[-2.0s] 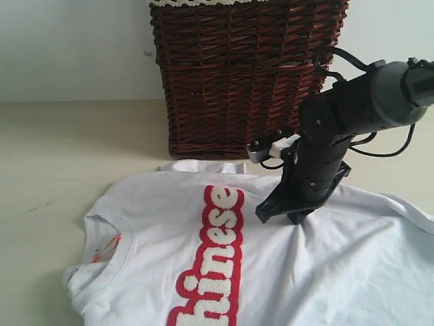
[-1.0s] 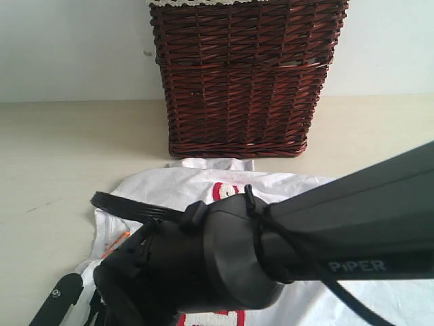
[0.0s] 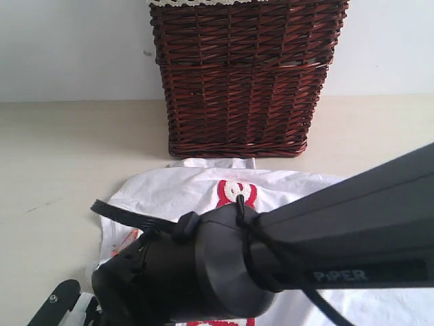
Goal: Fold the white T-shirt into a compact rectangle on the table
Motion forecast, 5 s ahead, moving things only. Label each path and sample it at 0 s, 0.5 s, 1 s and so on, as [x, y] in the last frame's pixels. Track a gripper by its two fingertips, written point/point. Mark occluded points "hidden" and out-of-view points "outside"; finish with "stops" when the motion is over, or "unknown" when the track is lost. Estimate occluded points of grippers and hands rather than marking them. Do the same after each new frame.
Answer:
white T-shirt with red lettering: [261, 251] [261, 253] [261, 253] [261, 253] [245, 261] stops
robot's right gripper: outside outside outside [148, 311]/[148, 311] outside [69, 313]/[69, 312] [189, 162]/[189, 162] [266, 91]/[266, 90] [363, 54]/[363, 54] [402, 47]/[402, 46] [416, 39]/[416, 39]

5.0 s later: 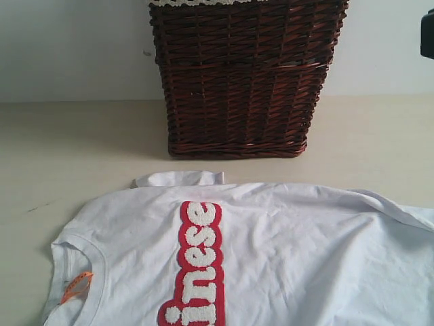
white T-shirt with red lettering: [245, 261] [245, 261] [245, 261] [245, 259] [245, 259] [247, 260] [247, 260] [248, 260] [250, 261] [248, 259] [229, 249]
robot's left gripper: outside [40, 163]/[77, 159] [103, 188]/[131, 192] [122, 193]/[126, 195] [137, 188]/[140, 190] [154, 219]/[180, 253] [153, 203]/[181, 238] [124, 197]/[157, 215] [140, 281]/[160, 299] [132, 208]/[134, 209] [99, 144]/[101, 145]
robot's right gripper: [416, 39]/[416, 39] [415, 39]/[416, 39] [415, 40]/[416, 39] [415, 41]/[416, 40] [416, 43]/[416, 42] [415, 45]/[416, 45] [415, 49]/[416, 48] stops

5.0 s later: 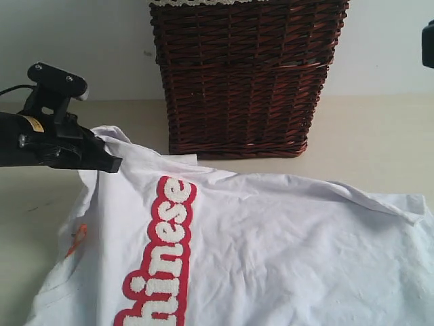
white T-shirt with red lettering: [229, 249] [228, 250] [228, 250] [216, 249] [197, 248] [182, 247] [182, 247] [182, 247] [182, 246] [183, 244] [184, 243]
robot's left gripper: [99, 144]/[101, 145] [36, 113]/[61, 114] [130, 218]/[130, 218] [96, 279]/[96, 280] [43, 263]/[43, 263] outside/[0, 259] outside outside/[8, 194] [3, 187]/[22, 186] [14, 186]/[32, 185] [22, 189]/[39, 188]
robot's right gripper: [417, 49]/[418, 48] [379, 74]/[379, 74] [383, 74]/[384, 74] [384, 75]/[384, 75] [384, 75]/[384, 75] [366, 126]/[370, 123] [321, 215]/[339, 189] [317, 226]/[334, 202] [327, 196]/[328, 194] [330, 152]/[342, 136] [345, 130]/[368, 108]

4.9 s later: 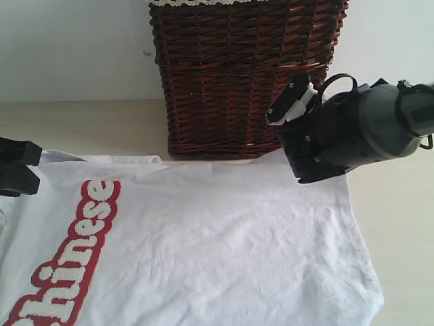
white T-shirt with red lettering: [184, 243] [184, 244] [184, 244] [184, 244] [184, 244] [184, 244] [185, 244] [186, 244] [170, 240] [153, 236] [153, 236]
robot's left gripper: [19, 189]/[37, 187] [23, 189]/[41, 188] [126, 264]/[137, 278] outside outside [338, 313]/[339, 313] outside outside [193, 248]/[210, 258] [183, 250]/[190, 294] [230, 286]/outside
robot's right gripper: [340, 135]/[362, 113] [340, 146]/[359, 127] [325, 158]/[335, 148] [382, 87]/[399, 80] [380, 84]/[397, 76] [378, 84]/[395, 77] [376, 85]/[393, 77] [376, 84]/[393, 76] [375, 84]/[392, 77] stops

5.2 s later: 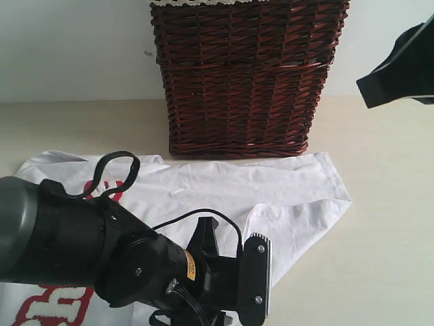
white T-shirt with red lettering: [153, 236] [153, 236] [153, 236] [153, 236] [153, 236] [153, 236] [163, 239] [179, 242] [189, 244] stops
robot's left gripper: [230, 295]/outside [228, 307]/[228, 311] [229, 284]/[224, 324] [215, 273]/[212, 303] [207, 297]/[207, 299] [221, 267]/[221, 270] [300, 301]/[301, 305] outside outside [169, 263]/[169, 264] [41, 223]/[41, 223]
robot's right gripper: [371, 87]/[387, 79] [371, 87]/[387, 79] [370, 87]/[386, 80] [369, 88]/[385, 80] [369, 87]/[385, 80] [368, 87]/[385, 80] [368, 87]/[385, 80] [368, 87]/[385, 80] [369, 88]/[385, 80] [364, 141]/[364, 140] [361, 232]/[361, 232]

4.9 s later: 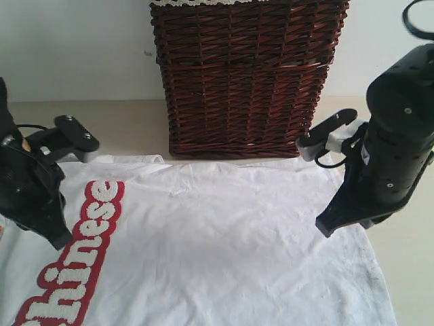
white T-shirt with red lettering: [189, 244] [194, 245] [208, 246] stops
robot's left gripper: [57, 229]/[57, 229] [3, 218]/[3, 218] [6, 224]/[25, 241] [27, 199]/[18, 245] [10, 220]/outside [1, 238]/outside [8, 246]/outside [11, 245]/outside stops
robot's right gripper: [360, 221]/[361, 221] [375, 261]/[376, 261] [396, 250]/[396, 249] [370, 180]/[374, 179] [359, 177]/[363, 175] [358, 177]/[361, 176] [354, 173]/[358, 172] [328, 187]/[357, 168] [323, 190]/[357, 164] [377, 241]/[376, 179] [406, 226]/[405, 162]

